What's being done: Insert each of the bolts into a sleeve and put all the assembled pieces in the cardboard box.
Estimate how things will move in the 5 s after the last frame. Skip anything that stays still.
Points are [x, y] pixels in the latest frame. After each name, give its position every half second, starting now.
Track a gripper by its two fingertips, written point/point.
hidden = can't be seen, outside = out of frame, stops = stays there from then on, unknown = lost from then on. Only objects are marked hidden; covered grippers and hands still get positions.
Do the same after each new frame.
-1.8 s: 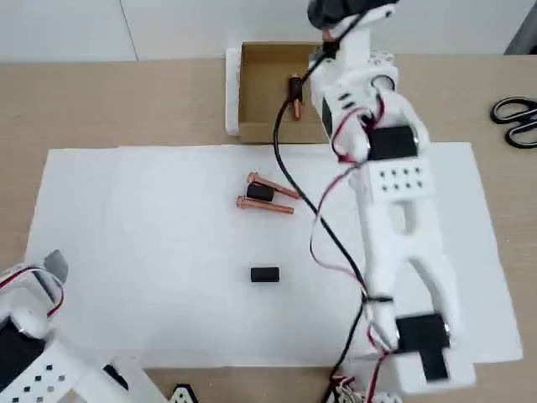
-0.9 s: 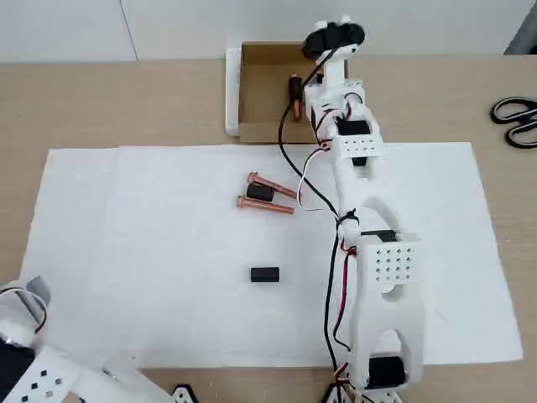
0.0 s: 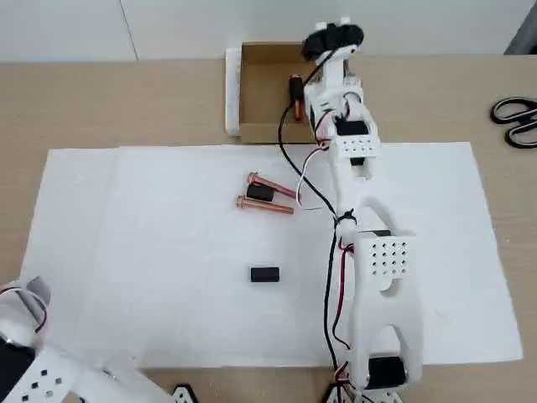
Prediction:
right gripper: [315, 98]/[335, 97] [313, 89]/[337, 86] [328, 92]/[356, 89] [352, 119]/[382, 115] [349, 181]/[379, 175] [320, 228]/[345, 216] [278, 267]/[292, 243] [263, 283]/[271, 256] [263, 285]/[268, 260] [263, 284]/[267, 266] [269, 274]/[275, 258]

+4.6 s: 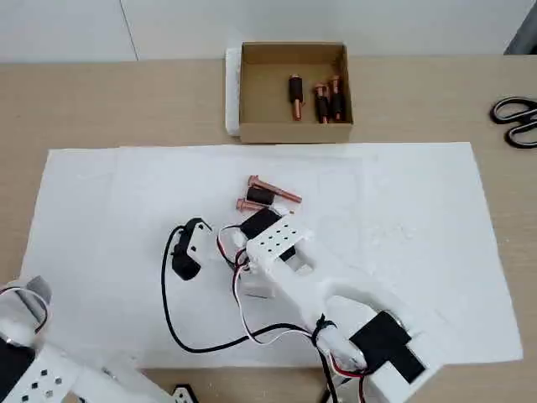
black sleeve: hidden hidden hidden [307, 216] [309, 235] [314, 243] [318, 244] [318, 244] [320, 244] [329, 231] [335, 217]
left gripper: [31, 280]/[40, 275] [31, 280]/[40, 275] [31, 280]/[40, 275] [31, 280]/[40, 275] [31, 280]/[40, 275] [31, 280]/[40, 275] [31, 280]/[40, 275] [31, 280]/[40, 275] [31, 280]/[40, 275] [31, 280]/[40, 275] [18, 270]/[28, 262]
right gripper: [263, 284]/[267, 268] [270, 271]/[277, 256] [286, 241]/[298, 232] [300, 221]/[316, 217] [300, 239]/[320, 235] [302, 245]/[325, 240] [304, 246]/[328, 241] [305, 246]/[328, 241] [309, 244]/[330, 240] [319, 232]/[339, 231] [327, 218]/[345, 217]

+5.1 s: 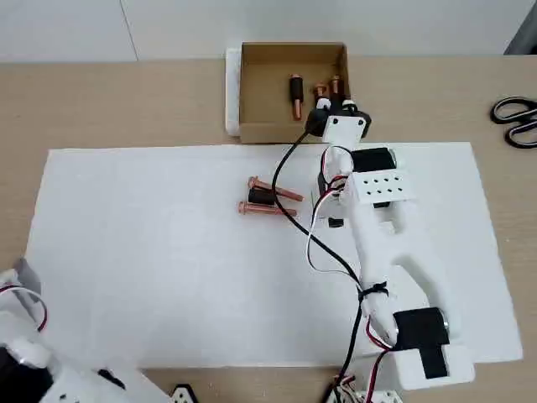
black sleeve: [336, 215] [358, 196] [400, 184] [416, 180] [416, 180] [414, 184] stops
copper bolt: [267, 210] [267, 210] [267, 210] [267, 210] [267, 210] [267, 210] [267, 210] [265, 212] [257, 223] [255, 238] [234, 231]
black sleeve: [262, 196] [262, 196] [262, 196] hidden hidden hidden hidden hidden [257, 158] hidden [257, 163]
copper bolt: [275, 190] [275, 190] [275, 190] [275, 190] [275, 190] [275, 190] [275, 190] [276, 188] [282, 182] stops
left gripper: [14, 267]/[24, 258] [23, 200]/[54, 200] [140, 193]/[177, 196] [224, 196]/[262, 201] [256, 203]/[297, 205] [252, 220]/[296, 213] [239, 224]/[283, 208] [237, 223]/[276, 207] [240, 220]/[260, 212] [246, 227]/[258, 223] [231, 218]/[241, 220]
right gripper: [327, 216]/[345, 215] [350, 196]/[368, 196] [391, 183]/[409, 185] [408, 178]/[425, 181] [408, 178]/[425, 181] [406, 182]/[423, 185] stops

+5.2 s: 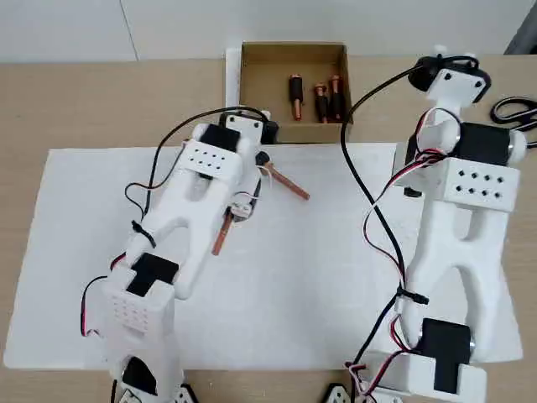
black sleeve: [414, 185] [414, 185] [414, 185] [412, 183] [401, 160] [382, 163] [360, 192] [338, 205] [316, 213] [295, 222] [275, 235]
copper bolt: [226, 228] [226, 221] [227, 235] hidden [200, 101] [200, 105] [201, 112] [200, 131] [198, 153] [196, 175] [206, 185]
left gripper: [226, 214]/[235, 219] [224, 215]/[233, 223] [231, 229]/[238, 237] [233, 201]/[240, 209] [213, 129]/[221, 137] [199, 99]/[210, 104] [198, 103]/[213, 105] [195, 121]/[211, 122] [191, 141]/[208, 142] [187, 162]/[205, 161] [197, 172]/[216, 169]
right gripper: [405, 183]/[423, 186] [405, 183]/[423, 186] [405, 183]/[423, 186] [404, 182]/[421, 184] [391, 160]/[412, 160] [369, 161]/[393, 159] [347, 187]/[370, 183] [325, 200]/[348, 194] [304, 209]/[326, 201] [282, 218]/[303, 209] [262, 234]/[284, 223]

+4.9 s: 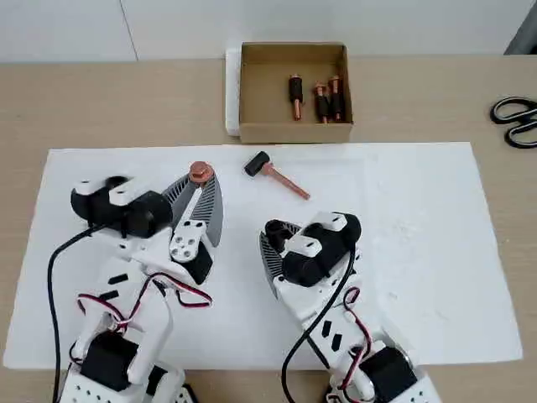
copper bolt: [201, 187] [227, 178] [235, 172] [255, 181] [258, 185] [267, 191] [266, 201] [265, 206] [266, 209] [268, 210] [268, 214]
left gripper: [192, 174]/[211, 171] [217, 164]/[237, 161] [220, 153]/[237, 151] [245, 166]/[264, 167] [248, 170]/[268, 171] [257, 176]/[276, 178] [254, 187]/[274, 188] [254, 192]/[273, 192] [254, 195]/[273, 196] [256, 195]/[276, 197] [255, 199]/[274, 200]

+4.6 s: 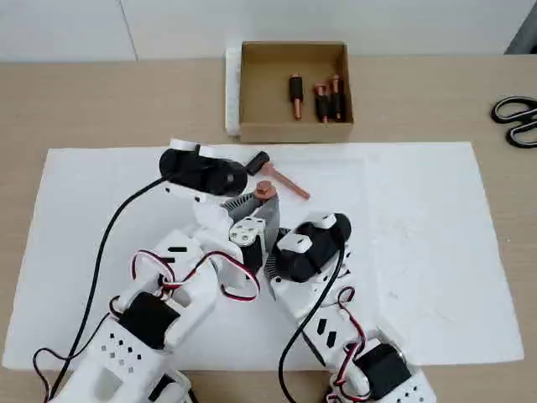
black sleeve: [277, 239] [276, 239] [276, 239] [278, 237] [279, 236] [282, 235] [315, 202] [347, 137] [318, 54] [321, 76] hidden
copper bolt: [268, 210] [268, 215] [268, 222] [273, 229] [278, 236] [282, 236] [315, 202] [355, 159] hidden [321, 76] hidden
left gripper: [257, 195]/[276, 197] [255, 200]/[273, 201] [254, 208]/[273, 208] [256, 217]/[279, 224] [255, 228]/[288, 251] [195, 205]/[241, 213] [107, 208]/[147, 202] [39, 242]/[60, 233] [33, 264]/[44, 256] stops
right gripper: [264, 240]/[284, 228] [264, 239]/[284, 226] [263, 238]/[284, 226] [265, 236]/[286, 224] [264, 233]/[287, 221] [267, 231]/[290, 220] [300, 196]/[324, 187] [333, 129]/[358, 124] [307, 50]/[326, 47] [312, 78]/[328, 75] [305, 84]/[325, 80]

